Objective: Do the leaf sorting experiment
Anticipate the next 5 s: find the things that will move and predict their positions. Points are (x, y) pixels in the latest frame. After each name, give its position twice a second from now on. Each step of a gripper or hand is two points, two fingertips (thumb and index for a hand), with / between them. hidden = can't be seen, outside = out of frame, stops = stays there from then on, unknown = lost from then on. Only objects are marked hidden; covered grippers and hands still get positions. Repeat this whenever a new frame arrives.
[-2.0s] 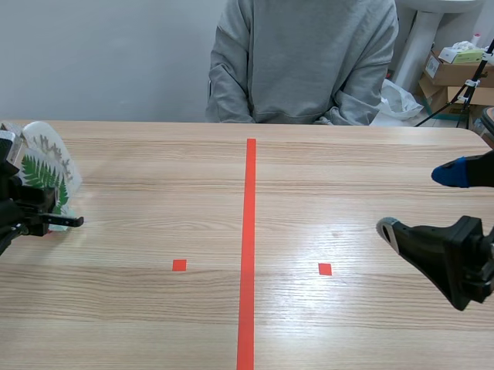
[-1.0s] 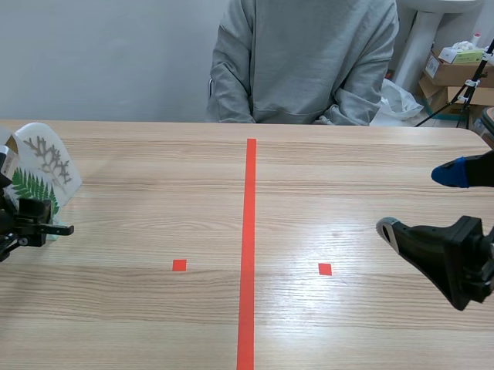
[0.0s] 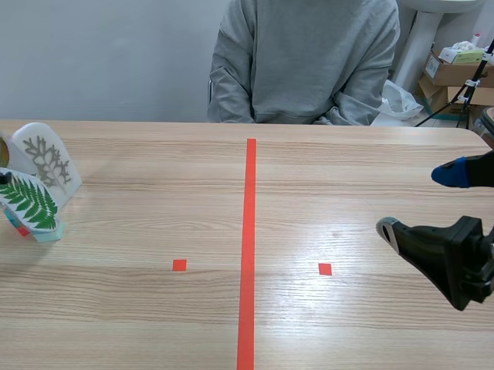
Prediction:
compound leaf card on yellow base: hidden hidden hidden hidden hidden (247, 172) (246, 164) (245, 160) stops
human hand: outside outside outside outside outside (257, 213)/(240, 215) (256, 204)/(237, 207) (255, 193)/(232, 195) outside outside outside
robot's left gripper: outside outside/(23, 121) (75, 214)/(111, 241) (68, 208)/(108, 235) stops

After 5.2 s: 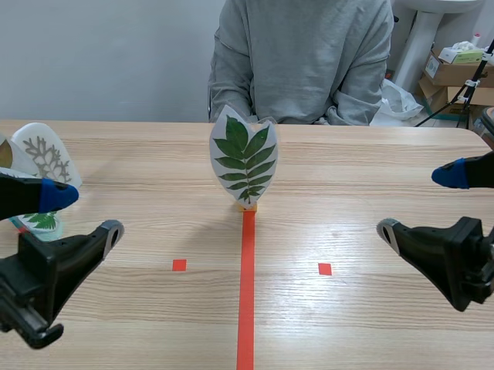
green fern card on mint base: (30, 203) (30, 203) (30, 203) (30, 203) (30, 203) (30, 203) (30, 203) (30, 203) (30, 203) (19, 208) (6, 217)
compound leaf card on yellow base: (245, 160) (245, 160) (247, 160) (249, 160) (249, 160) (249, 160) (249, 160) (229, 157) (152, 164) (61, 174) (19, 177)
robot's left gripper: (71, 206)/(107, 231) (119, 185)/(154, 211) (198, 168)/(226, 190) (229, 164)/(257, 185) (233, 159)/(262, 180) (236, 162)/(259, 178) (247, 170)/(247, 170) (237, 169)/(237, 169) (147, 166)/(147, 166) (47, 186)/(47, 186) (13, 185)/(13, 185)

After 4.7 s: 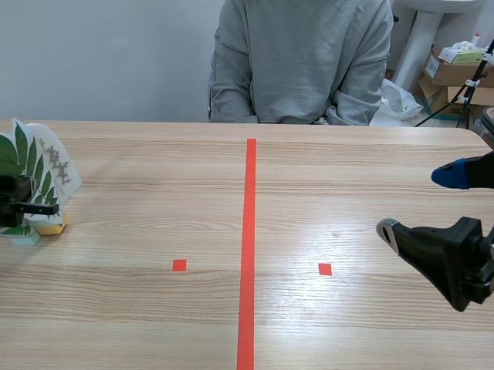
green fern card on mint base: (12, 211) (2, 221) (1, 234) stops
compound leaf card on yellow base: (29, 177) (13, 177) (7, 181) (8, 183) stops
teardrop leaf card on red base: hidden hidden hidden hidden hidden hidden hidden hidden (252, 150) (247, 191) (248, 202)
human hand: outside outside outside outside outside outside outside outside (262, 167)/(242, 173) (264, 210)/(236, 214) (264, 224)/(237, 225)
robot's left gripper: (27, 186)/(27, 186) (7, 187)/(7, 187) outside/(9, 193) outside/(27, 192) outside outside/(19, 161) (37, 220)/(80, 244) (42, 222)/(84, 244) stops

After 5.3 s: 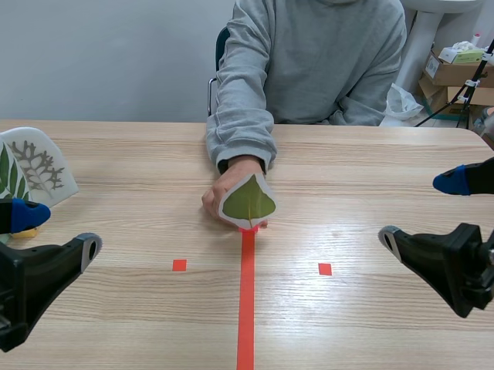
teardrop leaf card on red base: (249, 203) (248, 200) (248, 200) (248, 200) (249, 200) (249, 200) (249, 200) (248, 200) (248, 200) (249, 198) (285, 176)
human hand: (265, 225)/(238, 225) (258, 207)/(231, 203) outside outside outside outside outside outside outside outside outside
robot's right gripper: (387, 231)/(439, 184) (387, 231)/(439, 184) (386, 232)/(438, 185) (379, 241)/(436, 196) (388, 256)/(444, 208) (399, 201)/(439, 147) (319, 178)/(349, 138) (243, 208)/(271, 166) (243, 213)/(261, 186) (251, 201)/(253, 197) (265, 182)/(265, 181)

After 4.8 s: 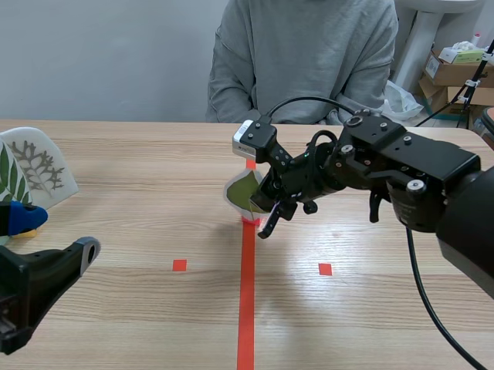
teardrop leaf card on red base: (251, 196) (337, 146) (406, 120) (434, 141) (436, 171) stops
robot's right gripper: (253, 197)/(253, 197) (334, 140)/(334, 140) (412, 110)/(413, 110) (436, 143)/(436, 143) (440, 170)/(441, 170) (426, 171)/(457, 170) (427, 165)/(474, 163) (404, 139)/(452, 118) (431, 184)/(472, 155) (421, 233)/(462, 198) (396, 255)/(436, 218)

